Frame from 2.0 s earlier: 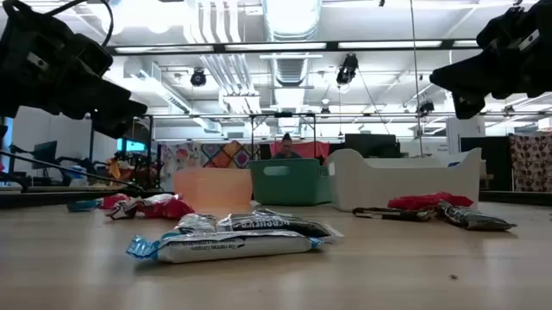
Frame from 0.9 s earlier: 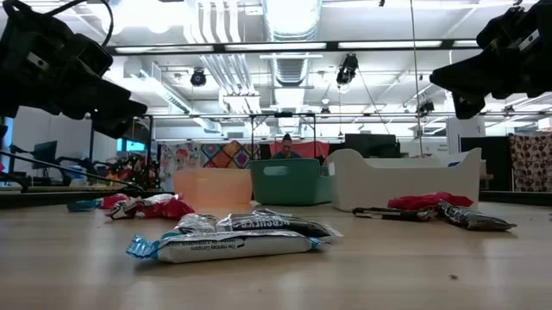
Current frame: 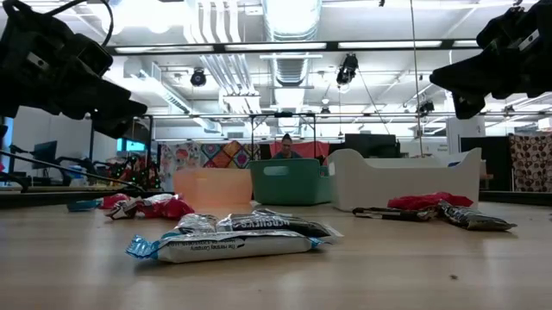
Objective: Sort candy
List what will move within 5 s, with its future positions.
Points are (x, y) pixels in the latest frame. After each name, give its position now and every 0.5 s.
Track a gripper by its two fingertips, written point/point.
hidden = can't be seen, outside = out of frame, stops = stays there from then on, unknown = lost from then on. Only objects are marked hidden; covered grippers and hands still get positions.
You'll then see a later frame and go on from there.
robot's left gripper: (143, 110)/(130, 99) (143, 110)/(130, 99) (151, 48)/(139, 29) (155, 4)/outside (197, 73)/(197, 60) (192, 77)/(192, 63) (213, 39)/(208, 21) (204, 21)/outside (200, 10)/outside (205, 20)/outside (205, 19)/outside
robot's right gripper: (431, 91)/(430, 93) (431, 91)/(430, 93) (430, 85)/(429, 87) (434, 71)/(433, 75) (508, 113)/(510, 116) outside outside outside outside outside outside

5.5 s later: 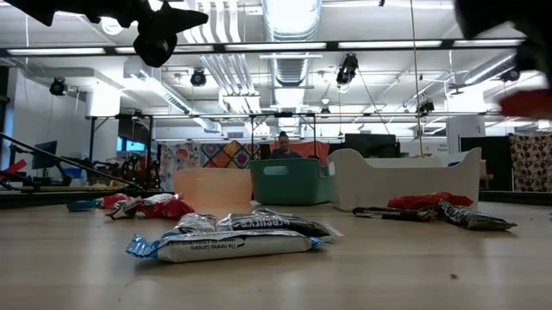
red candy packet: (536, 104) (486, 126) (435, 147) (402, 163) (400, 163) hidden hidden hidden hidden hidden hidden
robot's left gripper: (205, 18)/outside (205, 18)/outside (205, 18)/outside (205, 19)/outside (205, 18)/outside (205, 18)/outside (192, 39)/(186, 16) (107, 124)/(109, 102) (99, 166)/(111, 153) (106, 194)/(120, 185) (110, 212)/(124, 206)
robot's right gripper: outside (401, 92)/(401, 92) (396, 138)/(396, 138) (400, 165)/(400, 165) (395, 161)/(395, 161) (399, 163)/(393, 160) (380, 120)/(377, 119) (379, 64)/(377, 69) (374, 54)/(372, 60) (374, 61)/(371, 66) (374, 61)/(371, 66)

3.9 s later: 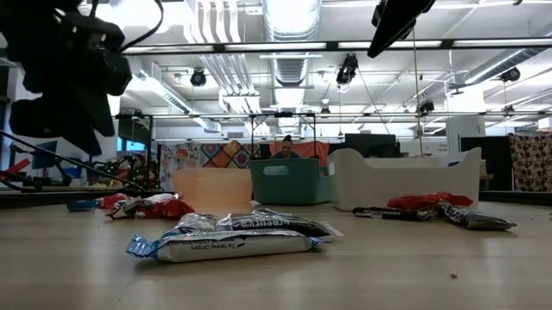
robot's left gripper: (98, 154)/(108, 139) (101, 191)/(115, 181) (110, 210)/(124, 203) (120, 209)/(123, 208) (129, 187)/(129, 187) (135, 167)/(137, 165) (135, 194)/(147, 190) (133, 207)/(140, 207) (142, 201)/(142, 201) (140, 167)/(141, 166) (130, 197)/(147, 196)

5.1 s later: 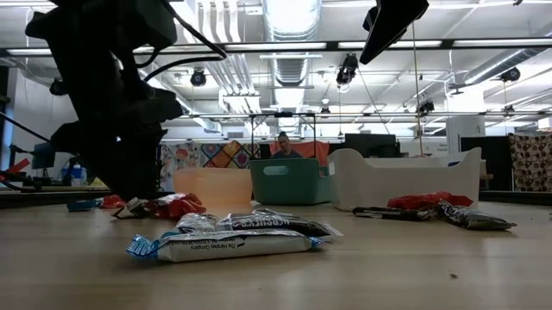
brown and silver candy bar: (136, 208) (134, 189) (132, 170) (155, 139) (193, 126) (198, 152) hidden hidden hidden hidden hidden
robot's left gripper: (133, 199)/(150, 197) (132, 213)/(143, 214) (132, 193)/(133, 193) (160, 119)/(160, 119) (199, 117)/(199, 117) (198, 160)/(198, 160) (204, 161)/(206, 161) (207, 141)/(212, 140) (221, 61)/(218, 54) (214, 23)/(207, 11) (220, 19)/(214, 6)
robot's right gripper: (368, 58)/(365, 63) (367, 57)/(364, 62) (367, 57)/(364, 62) (365, 56)/(362, 61) (362, 54)/(360, 60) (361, 54)/(359, 60) (362, 54)/(361, 61) (402, 67)/(403, 74) (471, 45)/(469, 57) outside outside

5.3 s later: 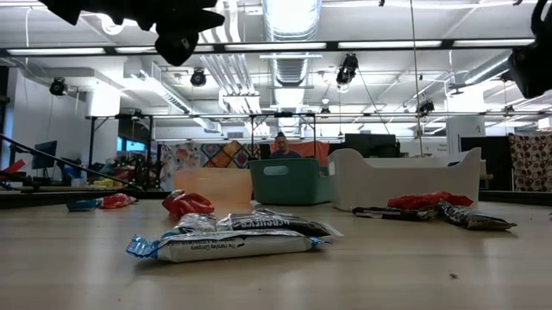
dark brown candy bar: hidden hidden hidden (549, 172) (424, 79) (341, 20) (313, 5) (312, 7) (313, 8) (289, 31) (228, 93)
robot's left gripper: (220, 20)/(215, 7) (225, 34)/(221, 22) (228, 35)/(224, 24) (239, 49)/(236, 38) (257, 45)/(255, 33) (268, 41)/(266, 28) (285, 2)/outside outside outside (299, 12)/(299, 11) (224, 99)/(225, 98)
robot's right gripper: outside outside outside outside (441, 95)/(440, 97) (314, 17)/(314, 19) (302, 10)/(303, 12) (301, 16)/(302, 18) (302, 17)/(303, 22) (311, 7)/(315, 20) (324, 28)/(330, 40)

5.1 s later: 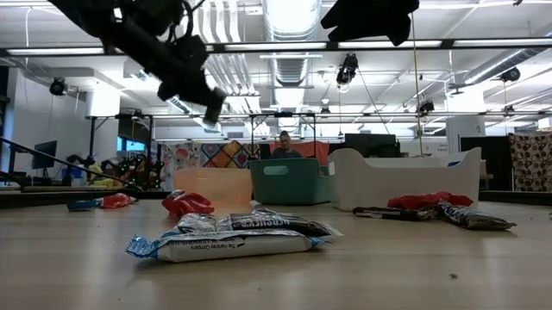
dark brown candy bar: (214, 107) (203, 139) hidden hidden hidden hidden hidden hidden hidden hidden hidden
robot's left gripper: (216, 107)/(216, 107) (204, 140)/(204, 140) (209, 157)/(209, 158) (209, 163)/(209, 163) (203, 164)/(206, 165) (218, 131)/(221, 130) (237, 51)/(236, 45) (232, 22)/(228, 13) (234, 28)/(231, 19) (237, 37)/(234, 29) (237, 37)/(234, 28)
robot's right gripper: (324, 29)/(330, 40) (324, 30)/(330, 41) (327, 36)/(332, 47) (329, 42)/(334, 52) (328, 41)/(335, 53) (334, 36)/(339, 54) (412, 93)/(414, 106) outside outside outside outside

